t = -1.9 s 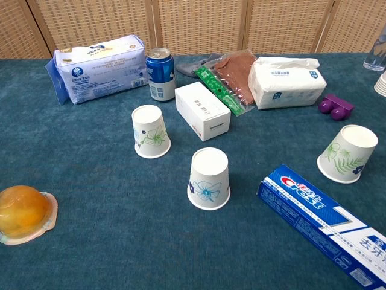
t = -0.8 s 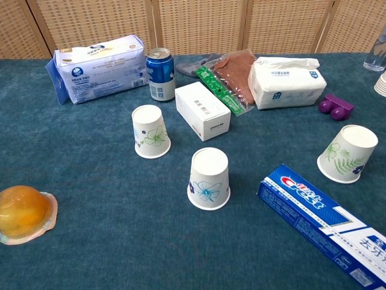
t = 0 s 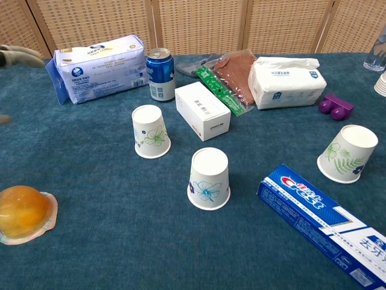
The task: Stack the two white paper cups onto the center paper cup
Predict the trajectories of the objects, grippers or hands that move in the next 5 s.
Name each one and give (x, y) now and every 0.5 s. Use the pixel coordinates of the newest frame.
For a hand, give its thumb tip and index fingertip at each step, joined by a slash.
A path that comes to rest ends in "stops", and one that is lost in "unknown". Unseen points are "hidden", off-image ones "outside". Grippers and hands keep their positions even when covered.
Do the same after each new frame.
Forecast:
white paper cup with green flower: (151, 132) (151, 132) (151, 132) (152, 130) (154, 125) (171, 120) (201, 129) (209, 144) (209, 175) stops
left robot hand: (11, 119)/(43, 65) (85, 127)/(116, 78) (127, 138)/(157, 94) (144, 141)/(172, 104) (152, 134)/(172, 110) (170, 129)/(189, 108) (198, 140)/(223, 117) (205, 155)/(232, 134) (178, 158)/(227, 109) (103, 124)/(153, 66) (40, 102)/(92, 32)

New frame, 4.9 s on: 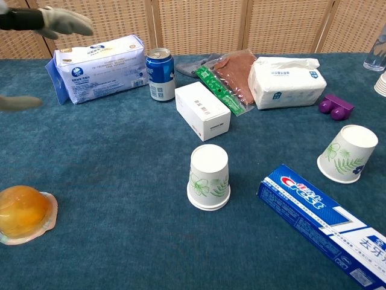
white paper cup with green fern: (347, 154) (347, 154) (345, 153) (346, 156) (351, 157) (345, 144) (314, 141) (266, 146) (249, 136) (237, 136) (224, 137)
right robot hand: outside (385, 157)/(361, 109) (376, 167)/(342, 117) (370, 171)/(333, 129) (369, 164)/(340, 136) (364, 151)/(334, 122) (335, 148)/(301, 117) (286, 150)/(254, 118) (267, 140)/(236, 107) (254, 140)/(224, 106) (241, 140)/(212, 106)

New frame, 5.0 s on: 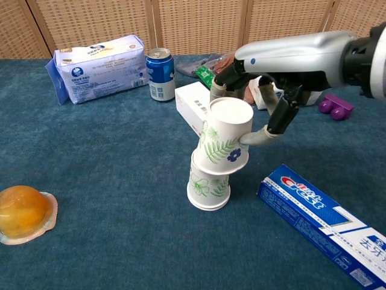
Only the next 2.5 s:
white paper cup with green fern: (224, 137) (218, 141) (210, 161) (209, 171) stops
right robot hand: (241, 140)/(212, 106) (234, 144)/(206, 110) (244, 150)/(200, 106) (282, 116)/(244, 70) (353, 74)/(327, 26) outside

